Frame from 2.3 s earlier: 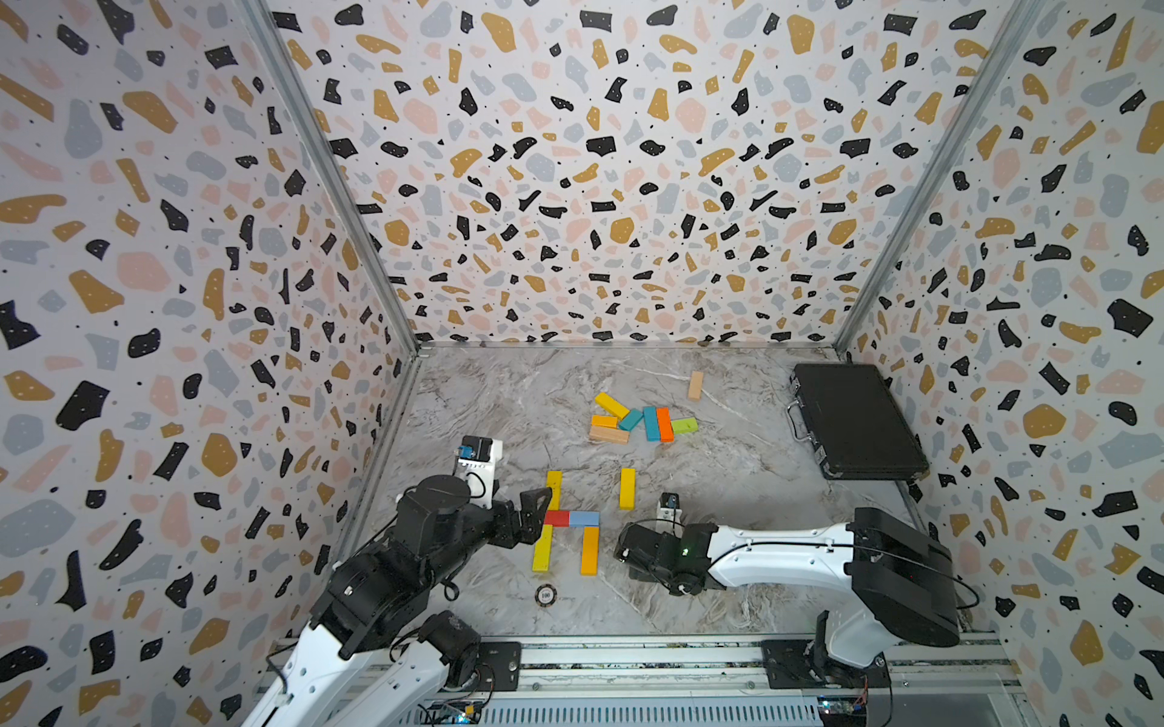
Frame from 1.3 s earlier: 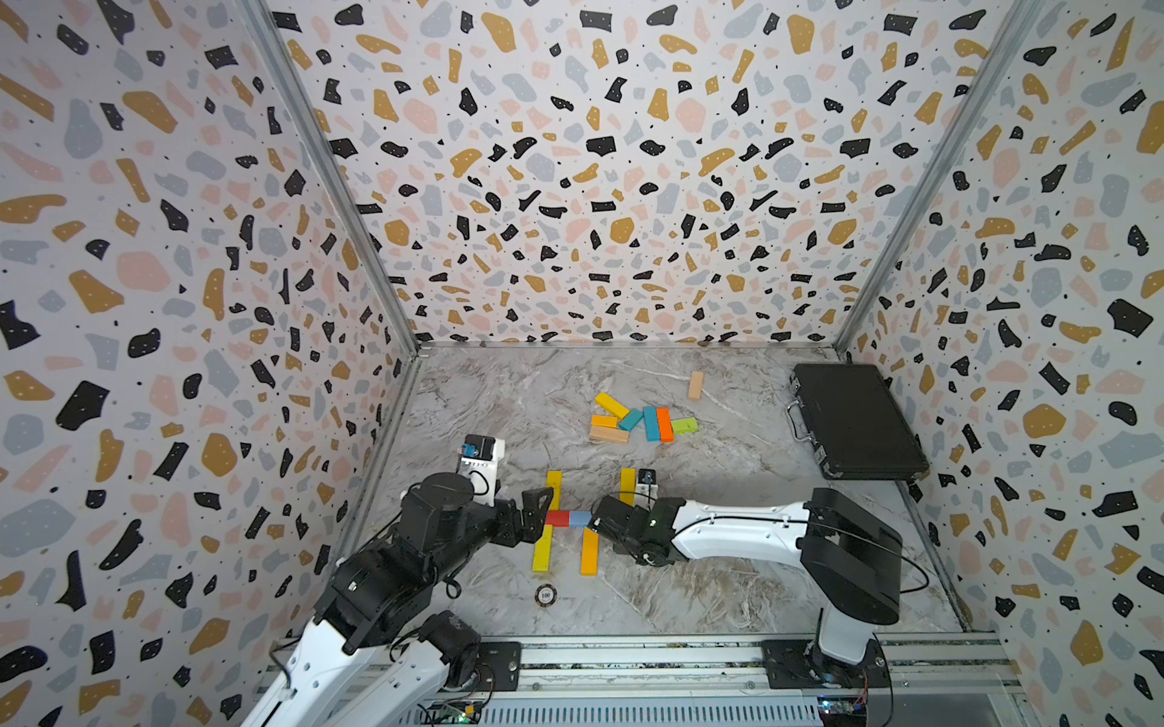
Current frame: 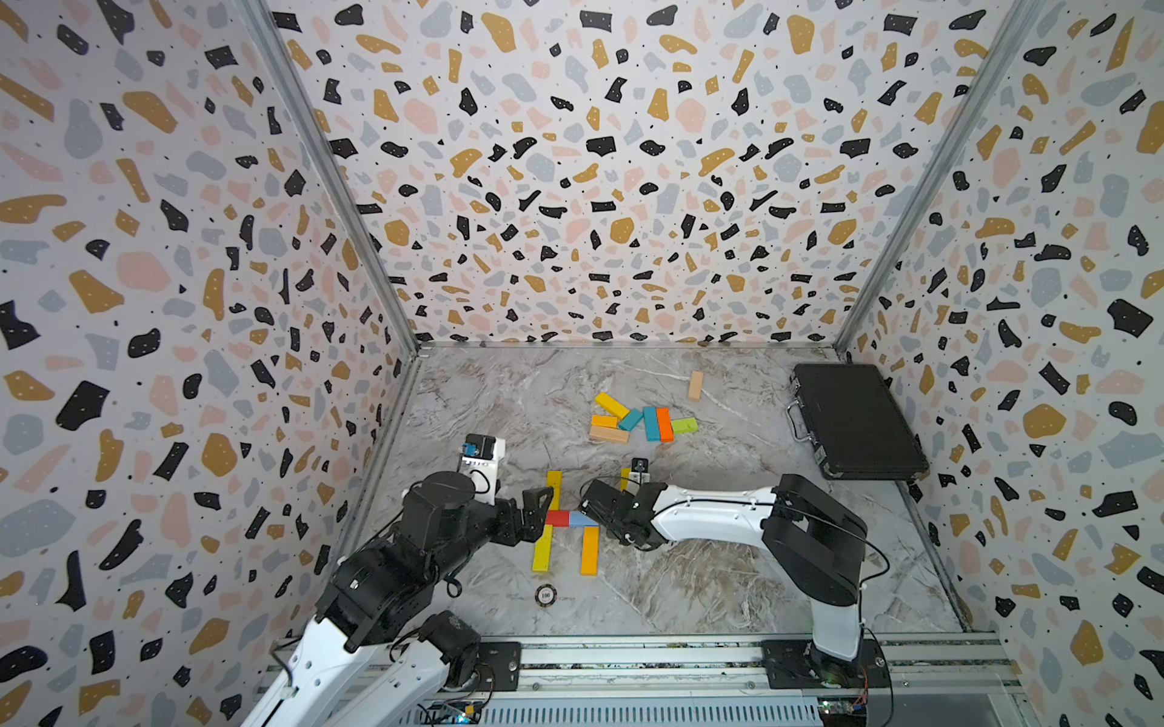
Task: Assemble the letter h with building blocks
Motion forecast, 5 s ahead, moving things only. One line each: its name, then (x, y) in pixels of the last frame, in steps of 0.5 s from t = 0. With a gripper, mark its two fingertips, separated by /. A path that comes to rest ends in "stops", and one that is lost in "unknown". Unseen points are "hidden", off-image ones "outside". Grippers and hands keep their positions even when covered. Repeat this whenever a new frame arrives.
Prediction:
robot's right gripper: (617, 515)/(645, 520) (616, 512)/(644, 518) (615, 510)/(644, 517) (614, 508)/(648, 516) (614, 495)/(651, 499) (605, 510)/(640, 512) (601, 538)/(635, 541) (602, 534)/(636, 539) (604, 529)/(637, 536) (602, 522)/(635, 529) (605, 514)/(638, 522)

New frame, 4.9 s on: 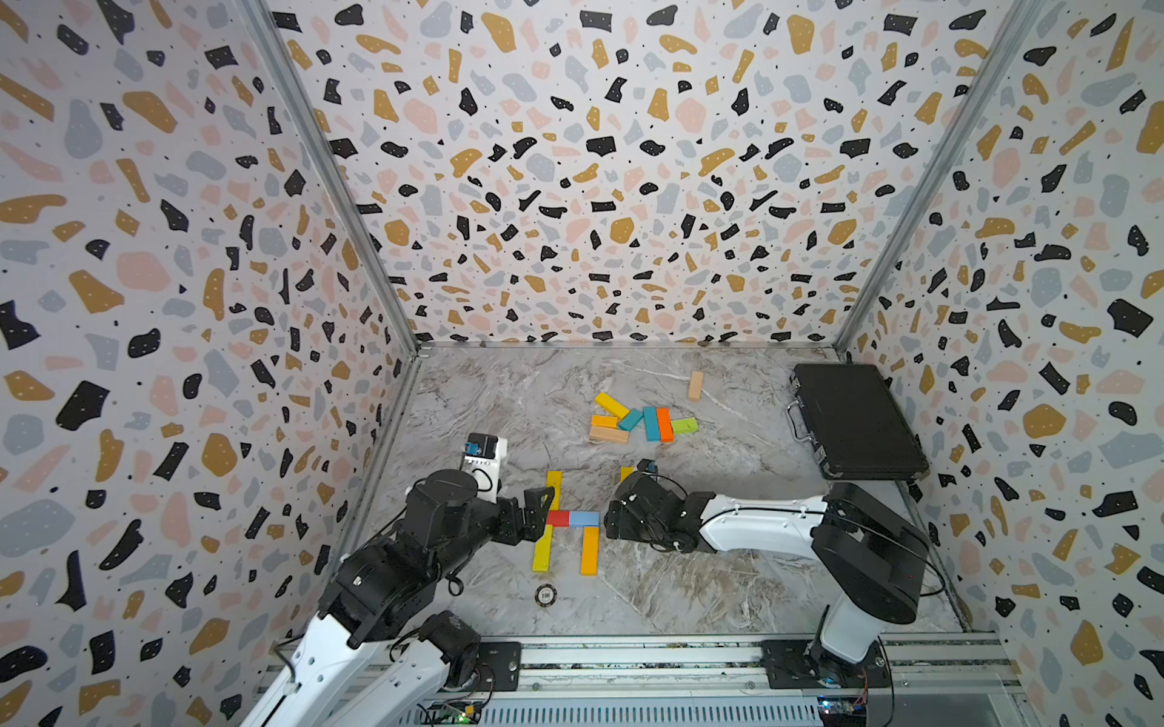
robot's right gripper: (604, 516)/(637, 524) (604, 516)/(637, 523) (586, 524)/(619, 529) (585, 523)/(618, 527) (593, 525)/(626, 529) (589, 520)/(622, 524) (587, 518)/(621, 523) (600, 506)/(634, 508) (658, 422)/(688, 428) (678, 408)/(708, 418) (678, 404)/(706, 420)

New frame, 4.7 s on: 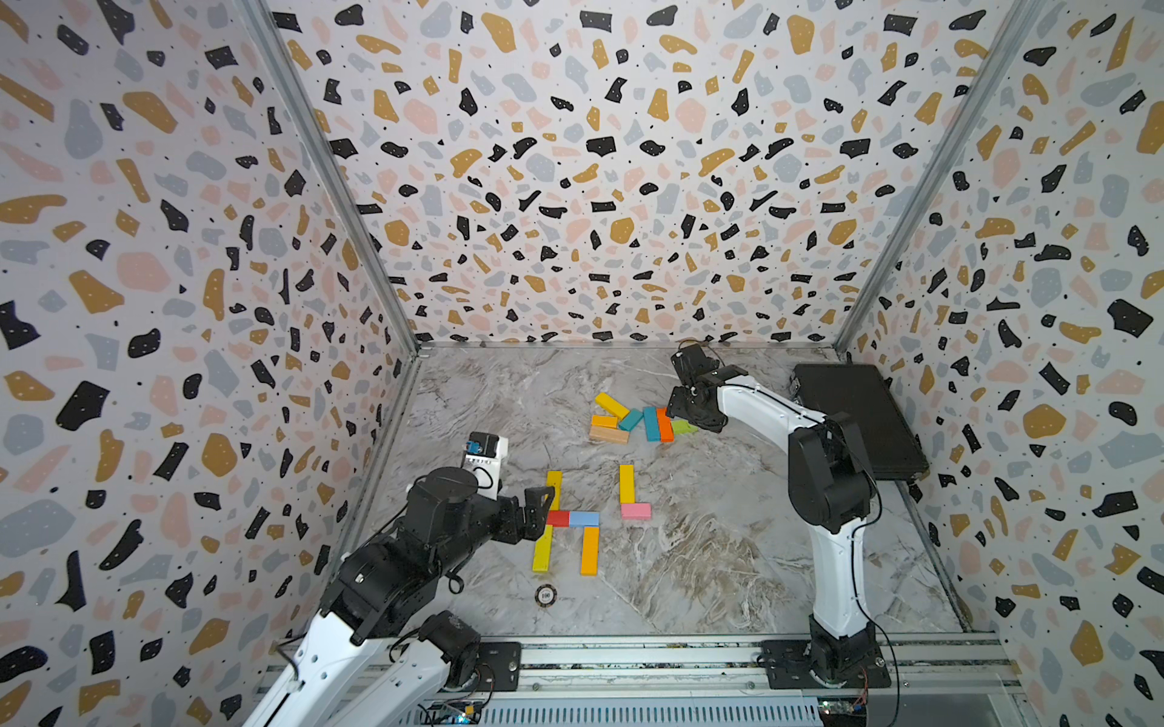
lime green block: (684, 425) hidden hidden hidden (697, 433) hidden hidden hidden (682, 534) hidden hidden
robot's right gripper: (677, 407)/(707, 420) (679, 412)/(706, 427) (693, 441)/(710, 448) (686, 435)/(715, 438) (694, 426)/(705, 426) (682, 483)/(695, 482) (673, 540)/(691, 536) (686, 553)/(715, 548) (688, 530)/(726, 534) (671, 527)/(712, 538) (671, 531)/(707, 540)

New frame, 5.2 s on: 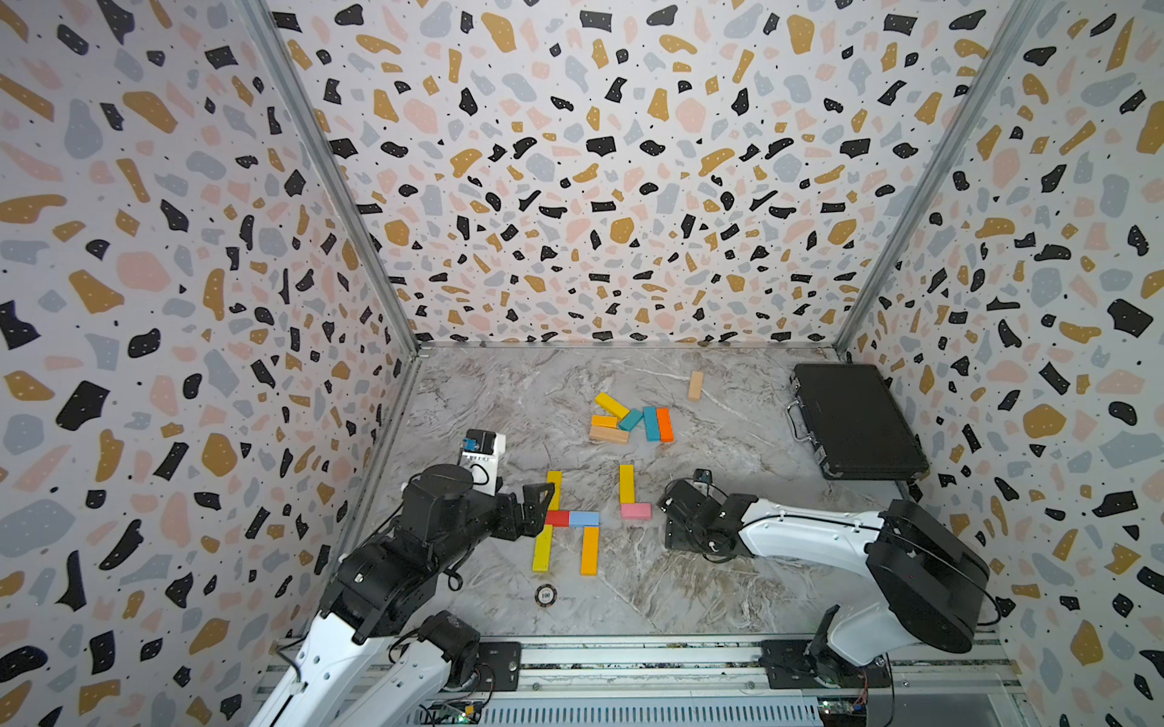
robot's right gripper: (669, 530)/(703, 537) (669, 523)/(697, 526) (658, 504)/(685, 505) (655, 508)/(683, 509) (654, 509)/(682, 510) (654, 508)/(682, 509) (653, 507)/(685, 509) (653, 495)/(689, 498) (659, 496)/(693, 504) (654, 502)/(687, 510) (650, 505)/(682, 511)

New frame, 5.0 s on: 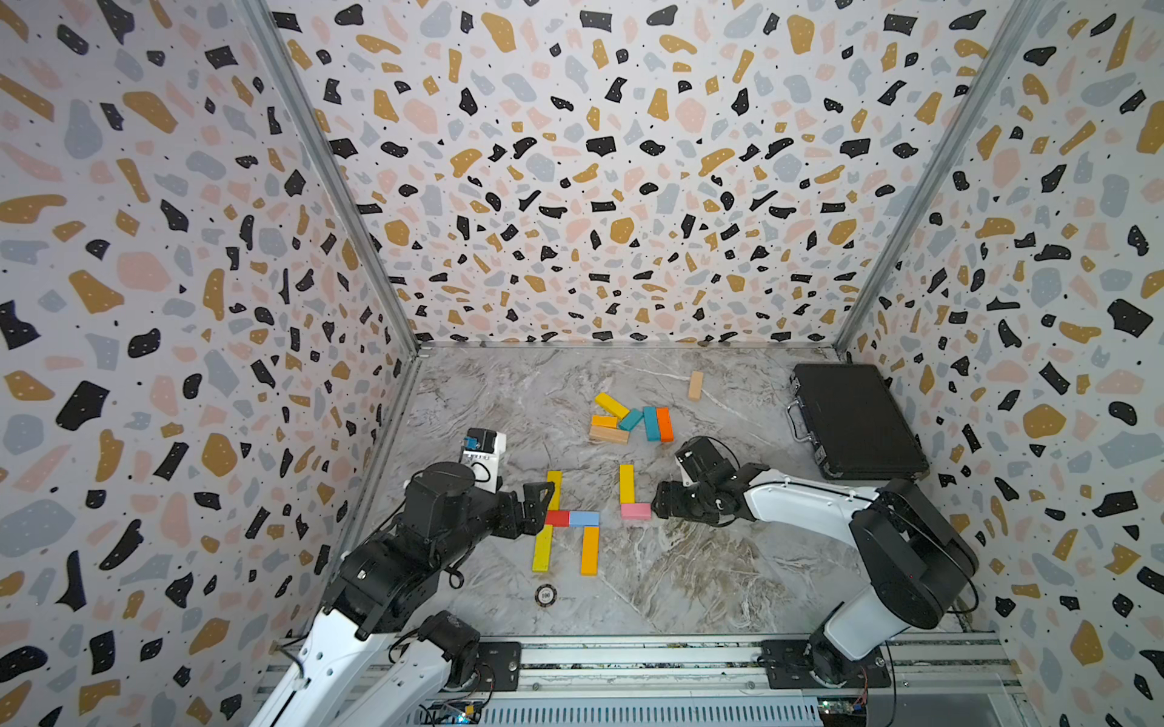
robot's left gripper: (505, 480)/(552, 485) (505, 480)/(552, 485) (504, 480)/(552, 485) (505, 480)/(552, 485) (541, 476)/(582, 474) (586, 449)/(621, 445) (586, 408)/(617, 403) (596, 403)/(623, 398) (612, 401)/(631, 402) (611, 396)/(621, 398) (595, 376)/(607, 376)
robot's right gripper: (650, 505)/(682, 511) (646, 506)/(677, 511) (644, 506)/(675, 511) (652, 498)/(686, 503) (676, 483)/(710, 487) (687, 505)/(721, 508) (688, 513)/(721, 515) (685, 514)/(718, 516) (686, 516)/(718, 519) (686, 518)/(719, 520) (698, 515)/(731, 520)

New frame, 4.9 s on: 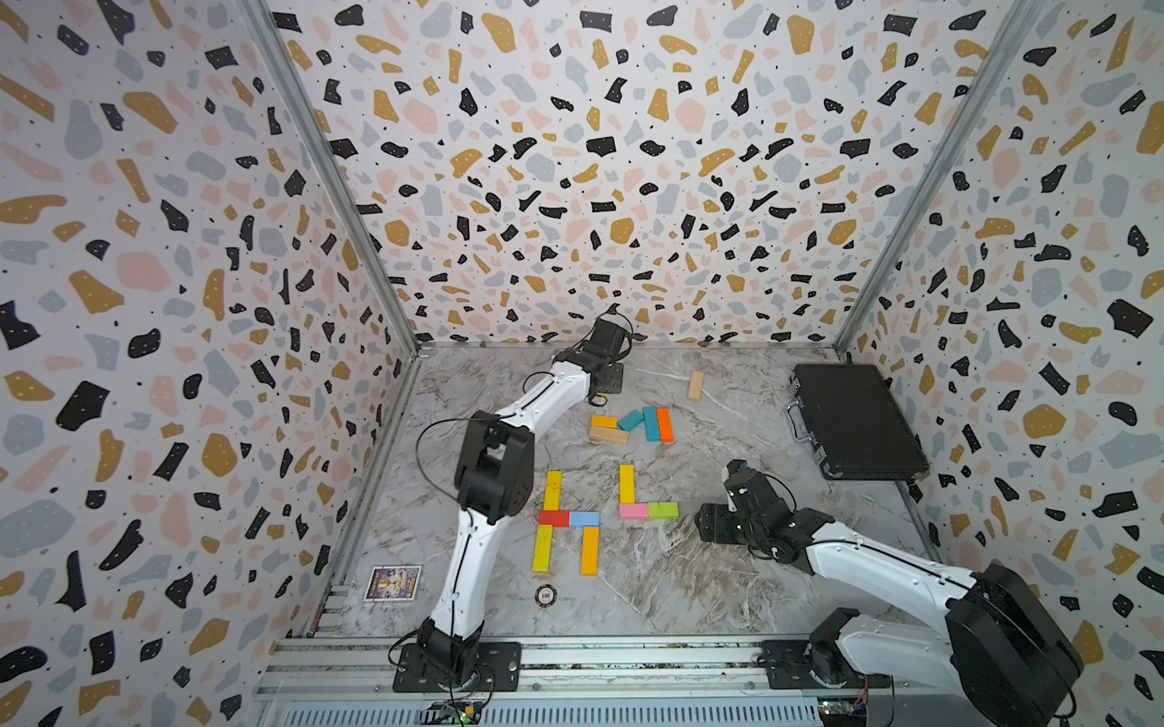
robot's left gripper: (599, 377)/(610, 378) (607, 464)/(619, 465) (624, 540)/(637, 543) (624, 550)/(637, 551) (620, 548)/(633, 550) (619, 545)/(631, 546) (621, 542)/(633, 543) (616, 541)/(640, 543) (617, 516)/(653, 518) (554, 468)/(605, 477) (523, 484)/(574, 501)
robot's right gripper: (697, 516)/(730, 520) (703, 519)/(736, 525) (705, 518)/(738, 525) (708, 516)/(742, 524) (709, 515)/(742, 524) (709, 516)/(741, 525) (708, 516)/(741, 525) (708, 517)/(740, 526) (710, 515)/(742, 524) (691, 529)/(716, 533) (643, 579)/(671, 567)

